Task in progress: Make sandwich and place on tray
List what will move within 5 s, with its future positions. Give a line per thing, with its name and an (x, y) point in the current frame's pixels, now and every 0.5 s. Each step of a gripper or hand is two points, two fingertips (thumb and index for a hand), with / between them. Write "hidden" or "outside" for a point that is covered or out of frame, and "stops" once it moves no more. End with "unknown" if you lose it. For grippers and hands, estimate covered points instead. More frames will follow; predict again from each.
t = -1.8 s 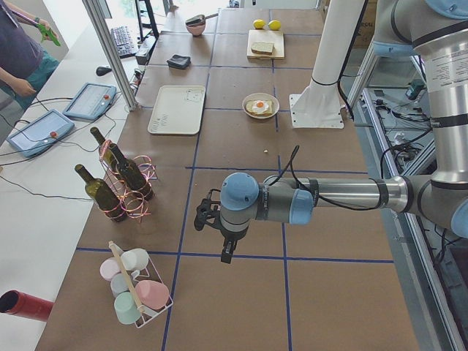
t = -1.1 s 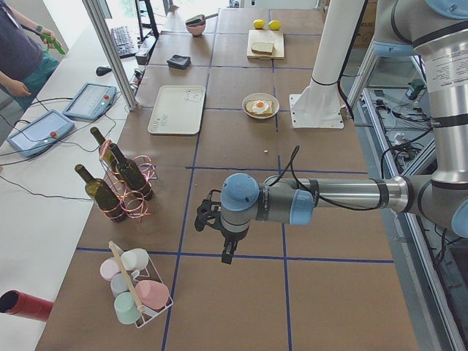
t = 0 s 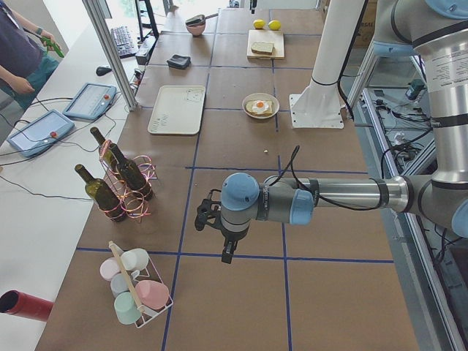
plain bread slice: (263, 48) (263, 48) (263, 48) (263, 48) (263, 49) (262, 49) (259, 49) (257, 49) (254, 49) (246, 63) (244, 79)
hand on the left: (34, 90)/(30, 93) (33, 90)/(29, 93) (32, 91)/(28, 93) (33, 90)/(28, 93) (35, 89)/(30, 92) (36, 88)/(32, 91) (35, 88)/(31, 91) (34, 87)/(30, 91) (33, 87)/(29, 90) (52, 60)/(48, 63) (65, 45)/(62, 48)
robot's right gripper: (254, 17)/(253, 13) (258, 30)/(257, 27) (260, 41)/(260, 38) (261, 45)/(261, 42) (262, 47)/(261, 45) (262, 47)/(262, 47) (263, 47)/(263, 47) (263, 42)/(263, 42) (252, 45)/(252, 45) (241, 57)/(241, 57) (245, 80)/(245, 80)

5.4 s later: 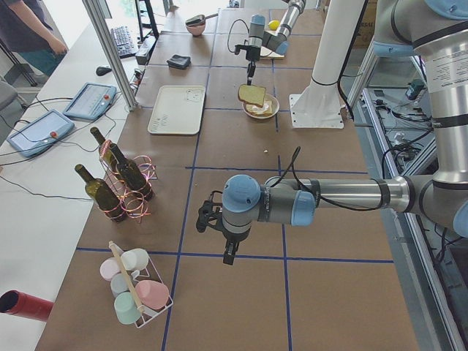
plain bread slice: (252, 95) (256, 98) (260, 100) (263, 97) (262, 100) (261, 104) stops
hand on the left: (68, 50)/(65, 53) (68, 51)/(64, 56) (68, 52)/(64, 57) (77, 38)/(73, 42) (79, 34)/(75, 38) (81, 31)/(77, 34) stops
robot's left gripper: (230, 258)/(237, 232) (229, 258)/(237, 232) (228, 257)/(236, 231) (227, 256)/(235, 231) (227, 257)/(235, 231) (227, 257)/(235, 231) (227, 257)/(235, 231) (225, 253)/(233, 228) (211, 241)/(224, 218) (186, 209)/(206, 193) (194, 179)/(212, 161)
robot's right gripper: (253, 90)/(253, 90) (259, 96)/(259, 96) (261, 93)/(261, 93) (263, 91)/(263, 91) (262, 95)/(262, 95) (261, 99)/(260, 99) (260, 101)/(260, 101) (254, 95)/(252, 95) (235, 78)/(235, 73) (230, 55)/(228, 48) (237, 27)/(234, 20)

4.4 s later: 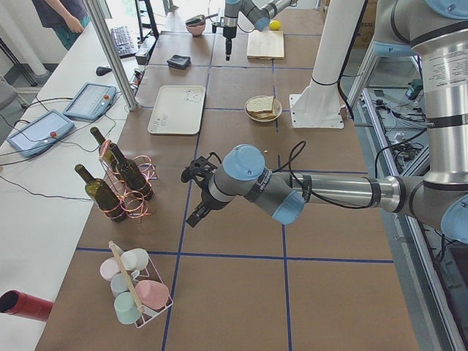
plain bread slice: (260, 105) (260, 105) (260, 105) (260, 105) (260, 105) (260, 105) (260, 105) (260, 104) (261, 102) (253, 97) (234, 90)
round cream plate: (263, 109) (263, 109) (263, 109) (263, 109) (263, 109) (263, 109) (263, 109) (263, 108) (264, 106) (256, 101) (236, 93)
bread slice with fried egg: (263, 111) (263, 111) (263, 111) (263, 111) (263, 111) (263, 111) (263, 111) (263, 110) (263, 108) (255, 103) (235, 96)
hand on the left: (83, 29)/(79, 32) (81, 29)/(78, 32) (80, 29)/(76, 33) (78, 29)/(75, 33) (67, 34)/(64, 37) outside outside outside outside outside outside
robot's left gripper: (187, 215)/(207, 198) (192, 184)/(211, 166) (203, 157)/(221, 141) (222, 141)/(234, 124) (238, 137)/(244, 120) (258, 130)/(258, 117) (261, 126)/(261, 120) (263, 125)/(263, 120) (265, 122)/(265, 122) (260, 114)/(260, 113) (235, 106)/(235, 106)
robot's right gripper: (230, 59)/(229, 53) (234, 31)/(231, 24) (249, 16)/(247, 9) (252, 6)/outside (253, 4)/outside stops

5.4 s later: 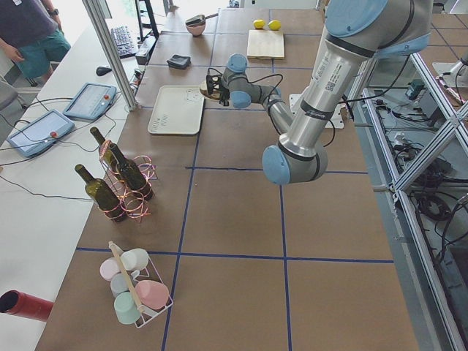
plain bread slice: (215, 87) (188, 91) (170, 95) (169, 98) stops
round cream plate: (217, 90) (191, 94) (173, 98) (173, 101) stops
bread slice with fried egg: (216, 92) (190, 97) (173, 100) (173, 103) stops
robot's left gripper: (209, 102)/(208, 101) (182, 105)/(182, 104) (176, 111)/(176, 111) (176, 113)/(176, 106) (174, 115)/(175, 100) (180, 118)/(186, 103) (173, 147)/(183, 132) (193, 208)/(201, 187) (219, 244)/(221, 218) (229, 255)/(232, 228) (228, 254)/(231, 227)

